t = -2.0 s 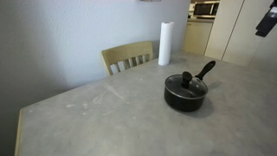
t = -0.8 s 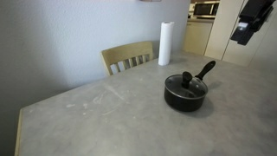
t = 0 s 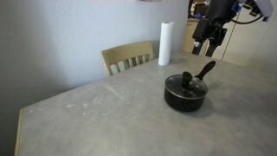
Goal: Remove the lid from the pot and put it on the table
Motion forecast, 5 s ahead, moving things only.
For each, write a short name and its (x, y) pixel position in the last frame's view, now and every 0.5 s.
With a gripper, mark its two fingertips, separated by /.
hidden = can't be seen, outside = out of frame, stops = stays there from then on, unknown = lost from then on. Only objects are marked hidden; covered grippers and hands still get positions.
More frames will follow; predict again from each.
glass lid with black knob: (186, 85) (186, 85) (186, 85) (186, 85) (186, 85) (186, 85) (186, 85) (187, 85) (189, 85) (193, 81) (202, 78)
gripper: (208, 56)/(196, 55) (209, 64)/(187, 62) (207, 68)/(183, 65) (203, 72)/(180, 70) (195, 75)/(173, 73) (198, 77)/(177, 76) (198, 78)/(176, 77) (192, 81)/(181, 80) (193, 81)/(184, 81) (197, 74)/(188, 75) (205, 71)/(194, 71)

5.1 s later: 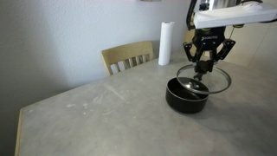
glass lid with black knob: (204, 78) (233, 76) (242, 64) (238, 61) (233, 67) (228, 73) (221, 76) (216, 77) stops
gripper: (208, 71)/(197, 71) (238, 69)/(226, 70) (247, 58)/(237, 59) (242, 56)/(234, 56) (237, 62)/(231, 63) (231, 68)/(226, 70) (223, 71)/(218, 73) (218, 72)/(213, 74) (217, 73)/(211, 74) (221, 70)/(209, 72) (234, 61)/(221, 64)

